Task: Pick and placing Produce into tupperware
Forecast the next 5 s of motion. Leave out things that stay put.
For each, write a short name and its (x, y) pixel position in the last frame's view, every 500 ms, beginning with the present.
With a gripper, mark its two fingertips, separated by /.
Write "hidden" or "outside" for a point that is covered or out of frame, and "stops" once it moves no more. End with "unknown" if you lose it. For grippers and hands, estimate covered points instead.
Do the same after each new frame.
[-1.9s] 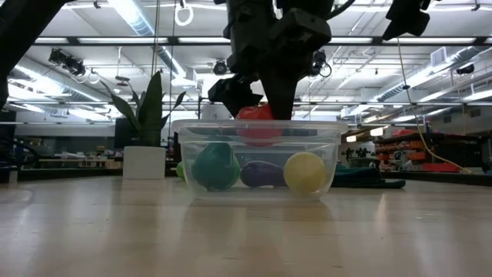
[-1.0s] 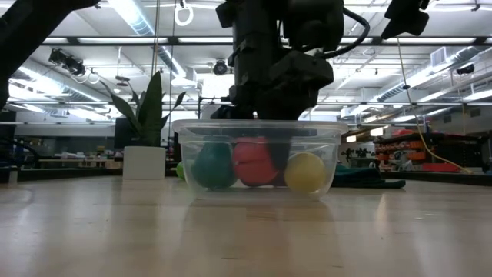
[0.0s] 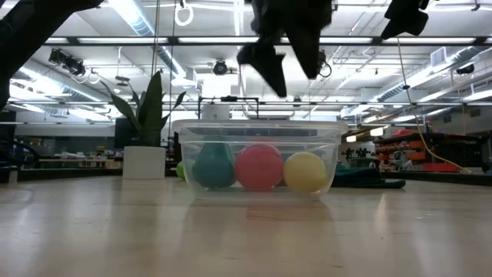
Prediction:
robot's left gripper: (280, 99)/(307, 83) (249, 96)/(268, 93) (193, 106)/(208, 108) (184, 128)/(202, 131) (188, 133)/(204, 137) (185, 152)/(205, 162) (180, 155)/(203, 168) (180, 162)/(205, 170) (180, 172)/(203, 181) (186, 174)/(201, 180) (213, 147)/(227, 150)
robot's right gripper: (387, 21)/(383, 37) (384, 24)/(381, 38) (377, 32)/(375, 44) (357, 33)/(358, 46) (346, 42)/(347, 53) (344, 40)/(346, 52) stops

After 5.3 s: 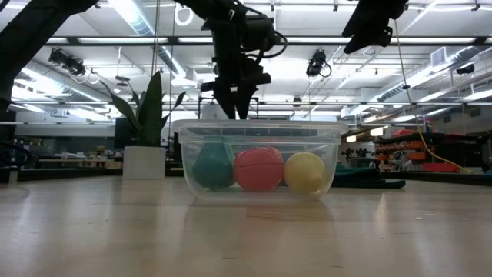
light green toy pear: hidden hidden hidden hidden hidden hidden hidden hidden hidden (247, 98) (254, 88)
robot's left gripper: (233, 122)/(243, 123) (223, 124)/(231, 125) (214, 137)/(224, 138) (200, 151)/(214, 153) (206, 152)/(230, 150) (204, 161)/(228, 160) (203, 173)/(227, 173) (210, 173)/(226, 173) (220, 150)/(236, 148) (232, 114)/(248, 107) (242, 100)/(260, 88)
robot's right gripper: (344, 39)/(345, 51) (344, 39)/(345, 51) (342, 38)/(344, 50) (338, 35)/(340, 47) (338, 35)/(340, 48) (337, 35)/(340, 48) (336, 34)/(338, 47) (335, 34)/(338, 47) (342, 40)/(343, 52) (346, 36)/(347, 48) (362, 28)/(364, 40)

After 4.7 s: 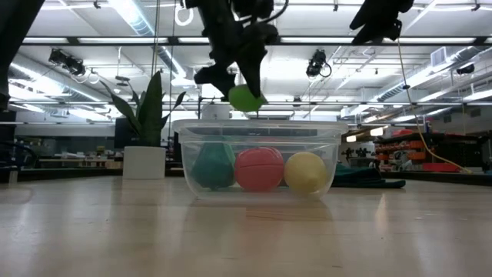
light green toy pear: (247, 98) (260, 82) (265, 99) (268, 123) (274, 147) (283, 168) stops
robot's left gripper: (238, 108)/(256, 99) (246, 94)/(264, 79) (263, 108)/(282, 93) (259, 131)/(278, 121) (259, 143)/(280, 133) (259, 146)/(281, 136) (283, 111)/(296, 107) (276, 109)/(278, 108) (199, 64)/(199, 63) (159, 40)/(159, 39) (135, 26)/(135, 26)
robot's right gripper: (351, 31)/(353, 43) (365, 26)/(367, 38) (367, 28)/(368, 39) (368, 28)/(368, 40) (367, 28)/(368, 40) (367, 28)/(368, 40) (368, 28)/(368, 40) (368, 28)/(369, 40) (358, 31)/(362, 43) (326, 38)/(332, 50) (311, 42)/(318, 55)

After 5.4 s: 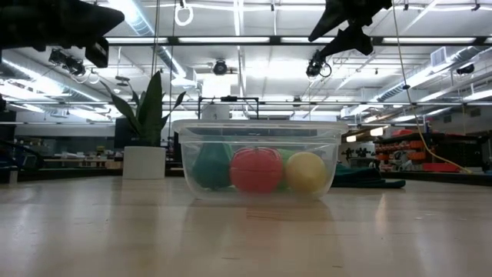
robot's right gripper: (311, 43)/(318, 55) (311, 42)/(318, 55) (311, 42)/(318, 55) (349, 10)/(350, 16) (375, 10)/(375, 10) (364, 11)/(364, 11) (373, 0)/(373, 0) (394, 7)/(394, 7) (390, 13)/(390, 13) (386, 30)/(386, 30) (385, 46)/(385, 46)

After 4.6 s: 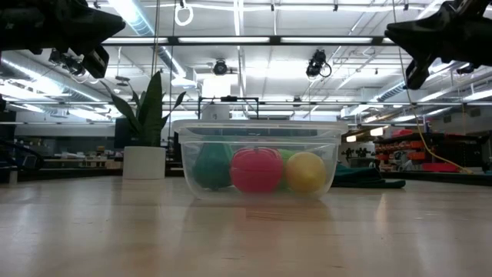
robot's right gripper: (386, 31)/(386, 31) (385, 53)/(385, 53) (389, 64)/(389, 64) stops

